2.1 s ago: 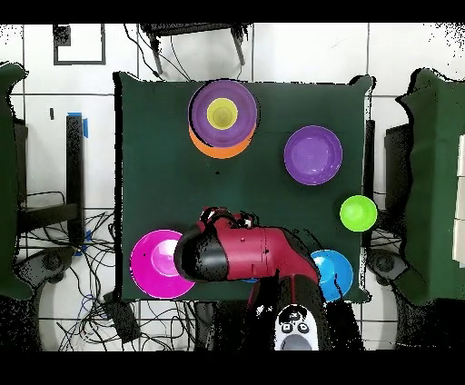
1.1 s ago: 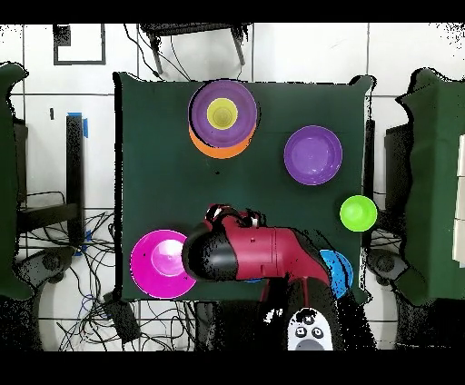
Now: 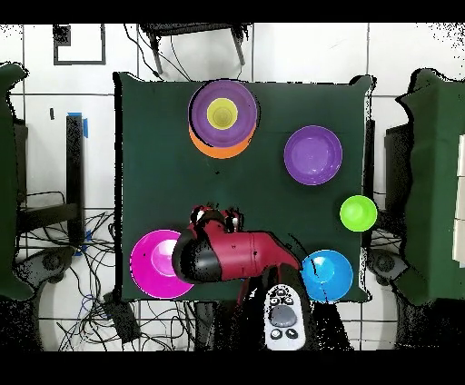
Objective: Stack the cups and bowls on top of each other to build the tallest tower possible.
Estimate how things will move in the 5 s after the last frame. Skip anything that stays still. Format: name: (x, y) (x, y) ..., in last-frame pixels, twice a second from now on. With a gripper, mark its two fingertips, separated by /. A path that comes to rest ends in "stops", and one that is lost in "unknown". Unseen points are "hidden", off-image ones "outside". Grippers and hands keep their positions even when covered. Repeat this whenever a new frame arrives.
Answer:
gripper: (215, 203)/(230, 206) (209, 216)/(223, 220) (229, 230)/(242, 235) (228, 244)/(240, 252) (216, 252)/(227, 261) (213, 253)/(224, 262) (211, 253)/(222, 261) (209, 252)/(220, 261) (217, 251)/(227, 260) (219, 245)/(230, 255) (217, 243)/(228, 252)

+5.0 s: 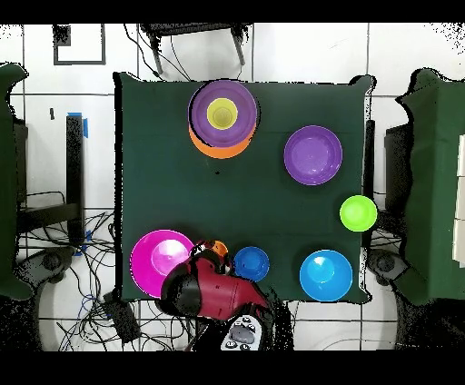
small orange cup: (216, 253) (216, 253) (216, 253) (216, 252) (216, 250) (218, 247) (219, 250) (218, 256) (219, 258) (219, 259) (222, 262)
gripper: (216, 242)/(227, 251) (216, 235)/(227, 244) (214, 235)/(225, 244) (209, 233)/(220, 242) (207, 225)/(218, 234) (207, 225)/(218, 233) (206, 226)/(217, 234) (203, 237)/(214, 245) (204, 247)/(215, 255) (209, 253)/(219, 262) (215, 256)/(216, 257)

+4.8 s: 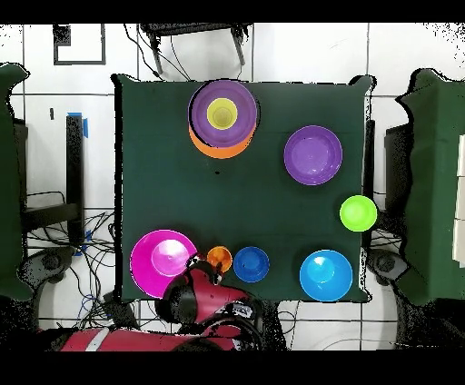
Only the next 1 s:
small orange cup: (219, 259) (223, 266) (211, 268)
gripper: (211, 254)/(218, 260) (215, 256)/(215, 256) (203, 260)/(203, 260)

